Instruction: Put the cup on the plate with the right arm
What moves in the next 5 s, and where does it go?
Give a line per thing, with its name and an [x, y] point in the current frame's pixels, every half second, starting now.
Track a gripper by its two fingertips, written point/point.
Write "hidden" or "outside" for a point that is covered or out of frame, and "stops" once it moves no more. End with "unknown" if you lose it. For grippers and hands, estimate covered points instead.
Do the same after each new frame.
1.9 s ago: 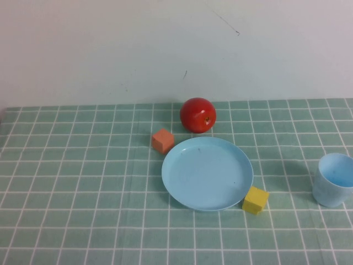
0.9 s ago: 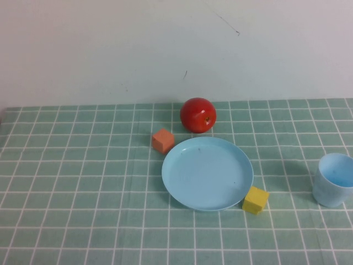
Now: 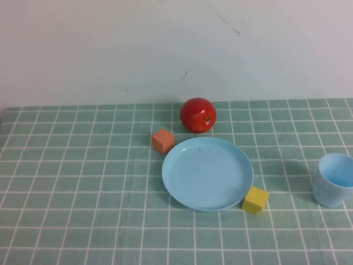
robot's right gripper: outside outside outside outside outside outside outside outside [350, 147]/outside [342, 167]/outside [346, 175]/[350, 173]

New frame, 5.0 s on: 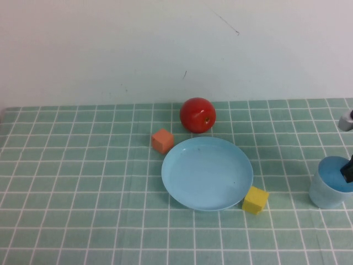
light blue cup: [333, 182] [295, 174] [258, 165] [220, 157] [219, 158] stops
robot's right gripper: [346, 175]/[350, 173] [307, 121]/[308, 121] [229, 134]/[230, 133] [227, 143]/[228, 142] [220, 141]/[229, 134] [254, 101]/[259, 95] [347, 88]/[347, 88] outside outside outside outside

